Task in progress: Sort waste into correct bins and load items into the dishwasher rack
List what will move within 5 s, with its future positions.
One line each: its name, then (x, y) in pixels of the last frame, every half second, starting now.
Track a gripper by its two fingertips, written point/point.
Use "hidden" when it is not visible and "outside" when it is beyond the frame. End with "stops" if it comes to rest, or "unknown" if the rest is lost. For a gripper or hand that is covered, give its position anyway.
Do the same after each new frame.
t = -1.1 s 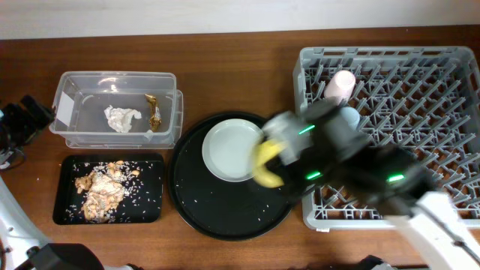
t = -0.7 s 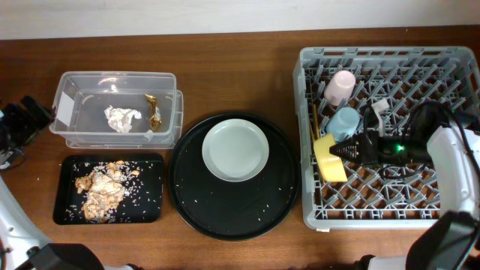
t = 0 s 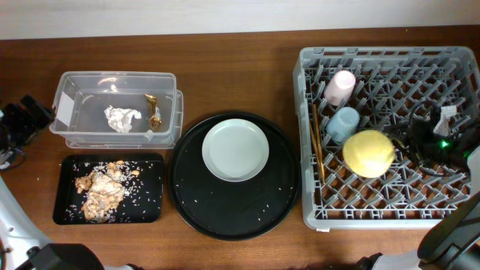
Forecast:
pale grey plate: (235, 150) (235, 150) (237, 150) (239, 149) (240, 149) (238, 150) (361, 96) (395, 87) (400, 92) (403, 94) (403, 94)
robot's right gripper: (385, 129)/(391, 139) (363, 133)/(364, 133) (342, 133)/(344, 133) (253, 144)/(265, 140) (256, 134)/(268, 131) (267, 142)/(269, 142) (393, 90)/(393, 90) (463, 85)/(463, 85) (388, 81)/(429, 74) (302, 104)/(309, 103) (293, 114)/(311, 112)

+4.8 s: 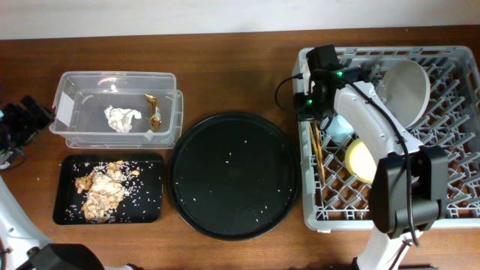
robot's left gripper: (23, 145)/(54, 114) (23, 145)/(54, 114) (23, 145)/(54, 114) (23, 144)/(54, 114) (23, 145)/(54, 114) (23, 145)/(54, 114) (61, 122)/(97, 99) (133, 154)/(170, 153) (140, 172)/(176, 175) (136, 168)/(176, 175) (136, 168)/(176, 175)
robot's right gripper: (302, 114)/(305, 113) (289, 73)/(326, 69) (293, 68)/(331, 64) (409, 200)/(472, 195) (342, 161)/(379, 162) (338, 164)/(377, 161) stops

